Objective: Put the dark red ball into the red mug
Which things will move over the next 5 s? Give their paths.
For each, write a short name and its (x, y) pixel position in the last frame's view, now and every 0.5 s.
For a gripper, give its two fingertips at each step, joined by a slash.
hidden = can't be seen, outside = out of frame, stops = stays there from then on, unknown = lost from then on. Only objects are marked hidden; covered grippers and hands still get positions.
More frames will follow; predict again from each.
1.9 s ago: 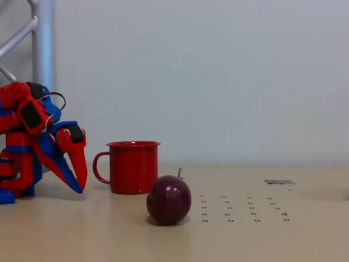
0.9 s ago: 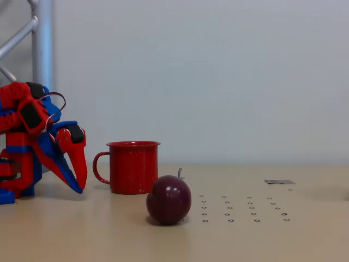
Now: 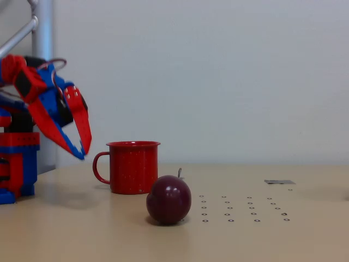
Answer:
dark red ball: (168, 200) (168, 200) (168, 200) (168, 200) (168, 200) (168, 200) (168, 200) (168, 200) (169, 200) (172, 200) (179, 201)
gripper: (86, 159)/(87, 159) (73, 147)/(109, 134) (81, 143)/(152, 122) (146, 133)/(196, 118) (164, 145)/(197, 140) (149, 179)/(189, 171) (147, 196)/(188, 185) (156, 206)/(198, 193) (167, 214)/(202, 199) (162, 227)/(191, 212) (164, 227)/(191, 213)

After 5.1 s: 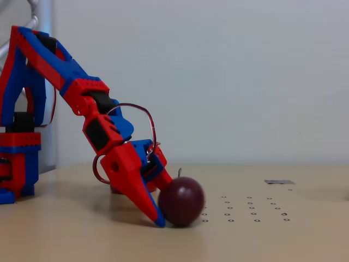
dark red ball: (181, 201) (229, 208) (244, 214) (233, 211) (232, 211) (233, 211) (234, 211) (234, 211) (231, 211) (205, 202) (186, 112)
gripper: (166, 228)/(188, 216) (174, 211)/(208, 193) (204, 192)/(242, 175) (220, 197)/(256, 180) (225, 214)/(261, 194) (236, 222)/(264, 201) (240, 224)/(263, 205) (238, 227)/(259, 210) (228, 234)/(255, 213) (198, 218)/(236, 199) (179, 125)/(211, 114)

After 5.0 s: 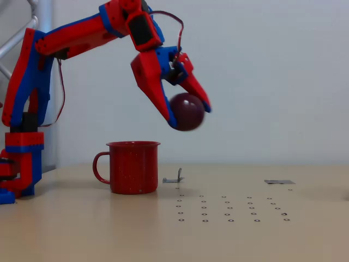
dark red ball: (186, 112) (159, 87) (131, 108) (125, 121) hidden hidden hidden hidden hidden hidden hidden
gripper: (179, 125)/(211, 114) (149, 98)/(178, 89) (122, 119)/(150, 114) (113, 141)/(140, 136) (128, 137)/(156, 127) (156, 89)/(162, 85) (96, 114)/(96, 113) (63, 153)/(63, 153) (39, 190)/(39, 190) (45, 197)/(45, 197) (51, 174)/(51, 174)

